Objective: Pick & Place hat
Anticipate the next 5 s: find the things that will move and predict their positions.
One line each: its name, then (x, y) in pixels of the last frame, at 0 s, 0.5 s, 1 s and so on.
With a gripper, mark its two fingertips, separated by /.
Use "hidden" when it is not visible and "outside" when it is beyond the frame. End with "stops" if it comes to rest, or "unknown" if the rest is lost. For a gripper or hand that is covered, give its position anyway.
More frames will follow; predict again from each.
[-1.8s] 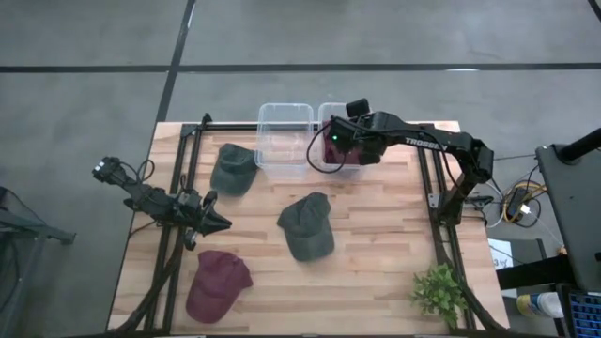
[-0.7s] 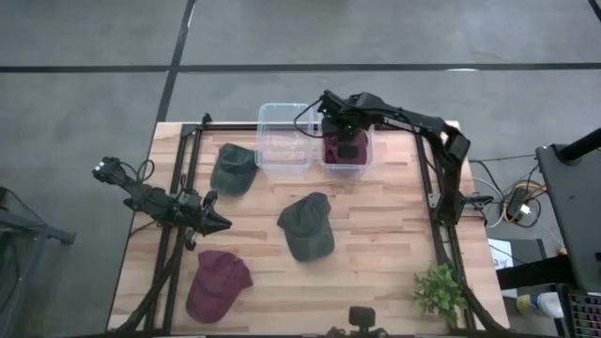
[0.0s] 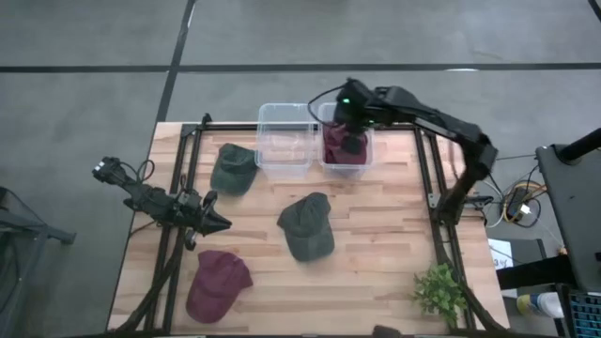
robot's left gripper: (231, 225)/(230, 227) (231, 225)/(230, 227) (230, 224)/(229, 226) (226, 219)/(225, 221) (238, 235)/(237, 238) (240, 272)/(239, 275) (231, 294)/(230, 296) (238, 298)/(238, 300) (235, 301)/(236, 303) (240, 297)/(241, 299) (248, 288)/(249, 290)
robot's right gripper: (345, 127)/(345, 127) (362, 139)/(362, 139) (388, 161)/(388, 161) (388, 179)/(388, 179) (392, 186)/(392, 186) (392, 191)/(392, 191) (393, 190)/(393, 190) (393, 198)/(393, 198) stops

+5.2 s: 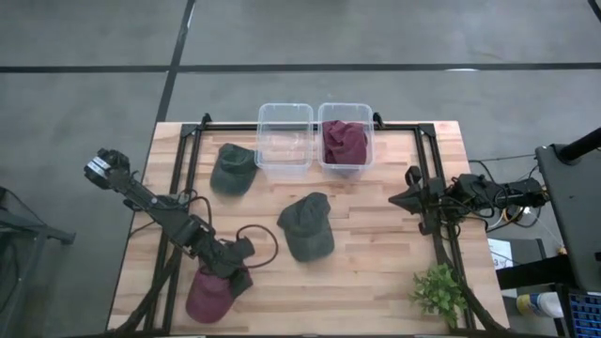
maroon cap: (216, 285) (216, 285) (216, 285) (216, 285) (216, 285) (217, 286) (219, 287) (221, 287) (236, 268) (252, 249) (291, 183)
robot's left gripper: (251, 286)/(252, 287) (255, 276)/(257, 279) (250, 279)/(254, 286) (248, 282)/(253, 288) (235, 273)/(243, 281) (233, 278)/(241, 286) (235, 285)/(242, 292) (240, 289)/(246, 295) (250, 281)/(250, 281) (261, 251)/(261, 252) (292, 179)/(292, 179)

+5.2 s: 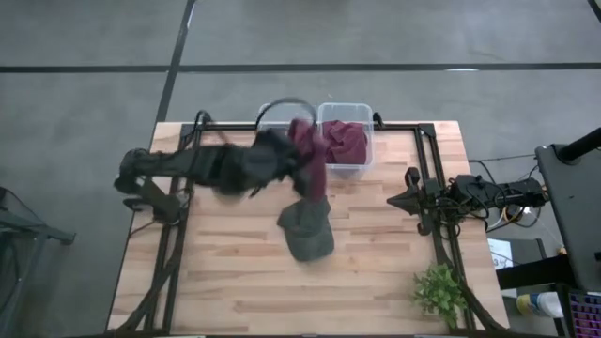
maroon cap: (307, 157) (341, 124) (345, 124) (344, 126) (343, 127) (340, 131) stops
robot's left gripper: (311, 148)/(311, 148) (343, 107)/(343, 107) (352, 105)/(352, 105) (351, 96)/(352, 96) (345, 106)/(346, 106) (341, 124)/(341, 124) (344, 122)/(346, 123) (346, 123)/(347, 124) (344, 122)/(349, 125) (344, 112)/(354, 118) (346, 124)/(354, 131)

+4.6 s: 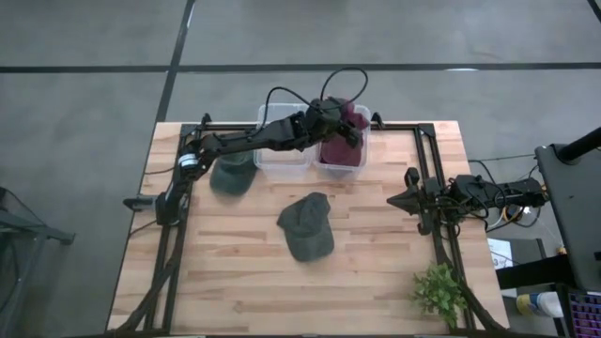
robot's left gripper: (345, 111)/(355, 117) (347, 128)/(356, 135) (351, 131)/(358, 138) (354, 117)/(362, 124) (330, 114)/(338, 121) (287, 120)/(296, 128) (270, 142)/(278, 147) (246, 145)/(253, 150) stops
robot's right gripper: (388, 201)/(388, 201) (388, 201)/(388, 201) (388, 201)/(388, 201) (388, 201)/(388, 201) (389, 200)/(389, 200) (400, 169)/(400, 169) (389, 150)/(389, 150) (367, 122)/(367, 122) (342, 128)/(342, 128) (337, 137)/(337, 137) (337, 141)/(337, 141)

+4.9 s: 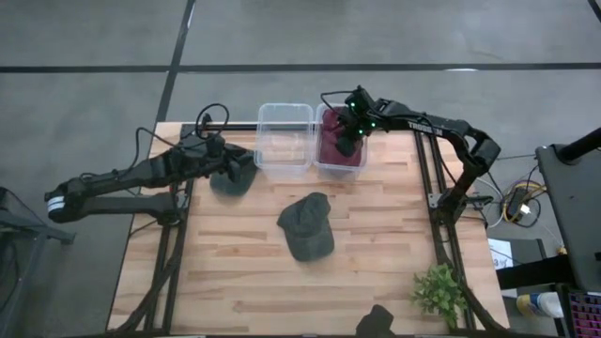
robot's left gripper: (245, 149)/(251, 154) (245, 149)/(251, 154) (245, 149)/(251, 154) (245, 149)/(251, 154) (245, 149)/(252, 155) (250, 165)/(254, 173) (229, 195)/(233, 203) (220, 184)/(225, 194) (223, 192)/(227, 203) stops
robot's right gripper: (337, 140)/(337, 140) (338, 140)/(338, 140) (336, 125)/(336, 125) (364, 120)/(364, 120) (403, 137)/(403, 137) (416, 152)/(416, 152) (419, 157)/(419, 157) stops

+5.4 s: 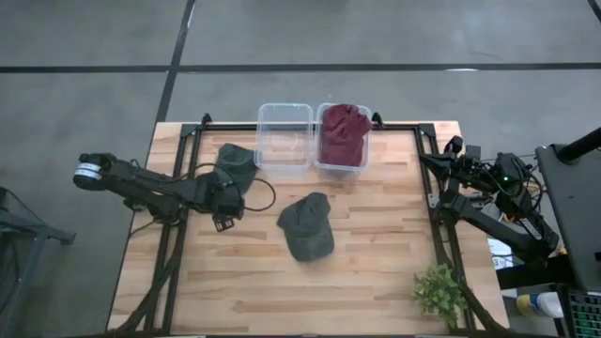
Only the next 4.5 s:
dark green cap: (234, 170) (234, 170) (234, 170) (234, 168) (234, 165) (233, 162) (231, 158) (227, 145) (236, 111) (270, 103)
robot's left gripper: (225, 196)/(229, 206) (232, 199)/(236, 210) (230, 196)/(234, 206) (232, 188)/(236, 198) (235, 187)/(238, 197) (233, 181)/(235, 190) (231, 177)/(231, 178) (225, 166)/(225, 166) (219, 132)/(219, 132) (256, 123)/(256, 123)

